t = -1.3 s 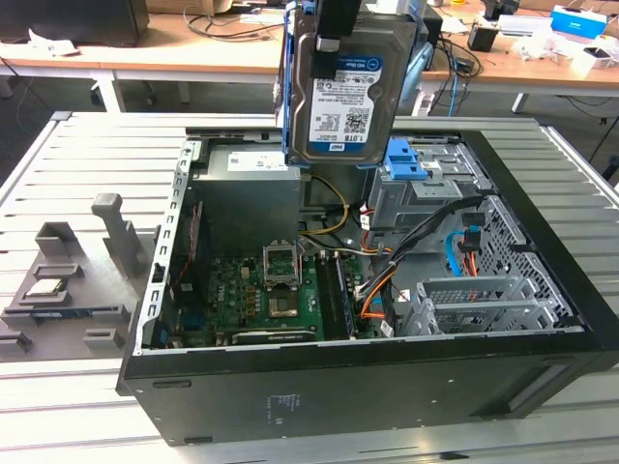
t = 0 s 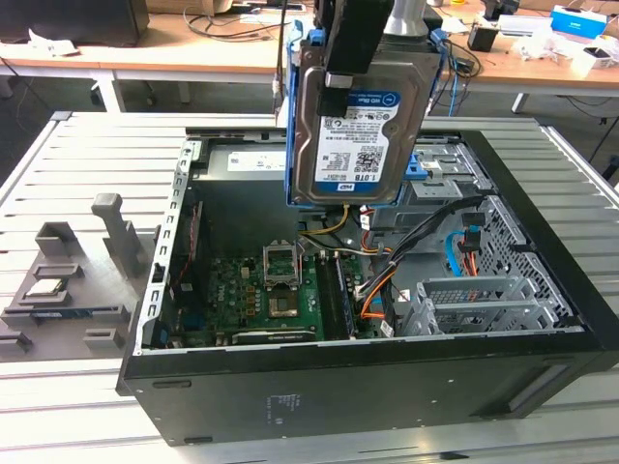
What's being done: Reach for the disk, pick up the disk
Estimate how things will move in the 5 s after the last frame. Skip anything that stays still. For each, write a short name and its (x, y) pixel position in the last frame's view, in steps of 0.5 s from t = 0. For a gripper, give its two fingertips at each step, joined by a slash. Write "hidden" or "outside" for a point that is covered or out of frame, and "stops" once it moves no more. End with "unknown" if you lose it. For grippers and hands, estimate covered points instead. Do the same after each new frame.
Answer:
hard disk in blue caddy: (355, 125) (360, 141) (367, 160) (372, 178) (384, 191) (422, 194) (455, 194) (489, 194) (524, 194) (528, 203) (532, 211)
gripper: (318, 101)/(321, 119) (320, 111)/(323, 130) (324, 131)/(328, 153) (328, 154)/(333, 179) (335, 167)/(340, 194) (366, 168)/(374, 195) (408, 168)/(418, 195) (447, 168)/(460, 195) (488, 169)/(505, 194) (500, 176)/(517, 202) (503, 188)/(519, 214)

